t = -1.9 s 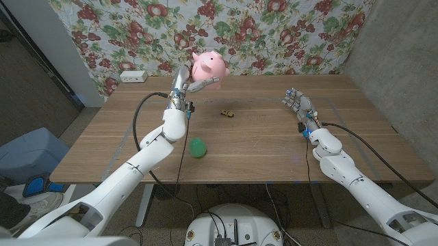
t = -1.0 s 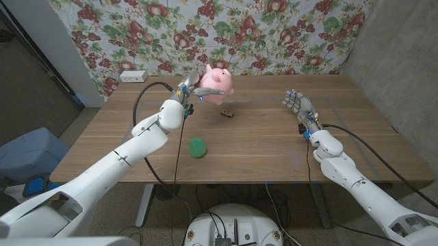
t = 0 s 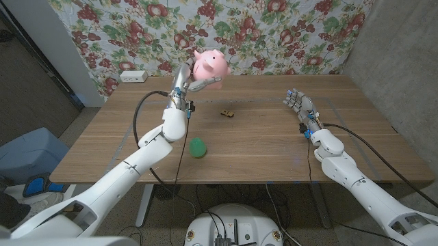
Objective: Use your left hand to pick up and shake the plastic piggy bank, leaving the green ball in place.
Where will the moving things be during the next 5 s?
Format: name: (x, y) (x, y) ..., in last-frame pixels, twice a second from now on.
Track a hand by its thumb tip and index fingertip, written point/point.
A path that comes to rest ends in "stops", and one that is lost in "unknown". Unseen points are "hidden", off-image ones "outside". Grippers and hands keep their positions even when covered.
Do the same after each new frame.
pink plastic piggy bank: (210, 68) (209, 66) (208, 64) (209, 65) (213, 70) (220, 77) (224, 85) (228, 94) (231, 100) (233, 106) (234, 111)
left robot hand: (221, 79)/(201, 57) (220, 77)/(199, 56) (219, 75)/(197, 56) (220, 77)/(199, 57) (223, 82)/(205, 61) (228, 88)/(214, 67) (231, 96)/(220, 73) (235, 105)/(227, 81) (236, 111)/(233, 87) (237, 117)/(235, 92) (237, 122)/(237, 97)

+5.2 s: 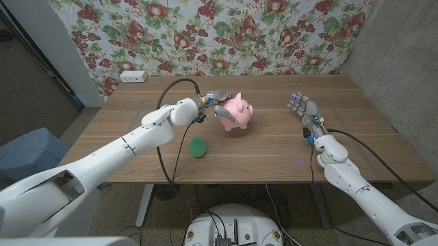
pink plastic piggy bank: (235, 113) (234, 116) (233, 120) (233, 122) (233, 122) (233, 120) stops
left robot hand: (237, 124)/(237, 99) (237, 127)/(237, 102) (235, 130)/(236, 106) (235, 131)/(236, 108) (235, 131)/(236, 108) (235, 129)/(237, 107) (240, 124)/(240, 106) (240, 123)/(242, 103) (241, 122)/(243, 98) (244, 113)/(242, 88) (242, 95)/(238, 78)

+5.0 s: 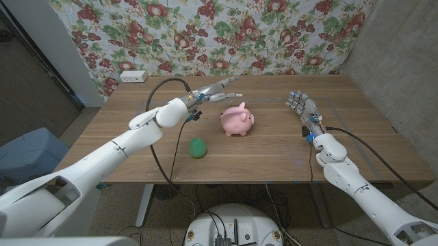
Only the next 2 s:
left robot hand: (242, 95)/(238, 78) (234, 91)/(232, 76) (227, 88)/(225, 73) (222, 87)/(218, 73) (220, 87)/(214, 74)
right robot hand: (286, 103)/(292, 94) (287, 101)/(292, 92) (287, 100)/(293, 90) (287, 97)/(293, 87) (287, 95)/(294, 85)

